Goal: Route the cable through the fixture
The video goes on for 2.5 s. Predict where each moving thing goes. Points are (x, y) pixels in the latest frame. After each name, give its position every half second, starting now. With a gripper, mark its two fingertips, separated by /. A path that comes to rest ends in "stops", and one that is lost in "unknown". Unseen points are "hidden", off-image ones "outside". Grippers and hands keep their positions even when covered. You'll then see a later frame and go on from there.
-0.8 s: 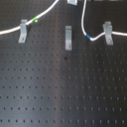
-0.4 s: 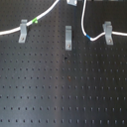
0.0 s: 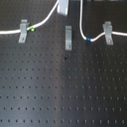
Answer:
white cable: (65, 25) (66, 26) (65, 28) (64, 29) (63, 30) (63, 32)
robot gripper: outside (76, 6)/(76, 4) (66, 11)/(66, 9) (65, 15)/(65, 12) (64, 20)/(64, 17) (61, 27)/(61, 24)

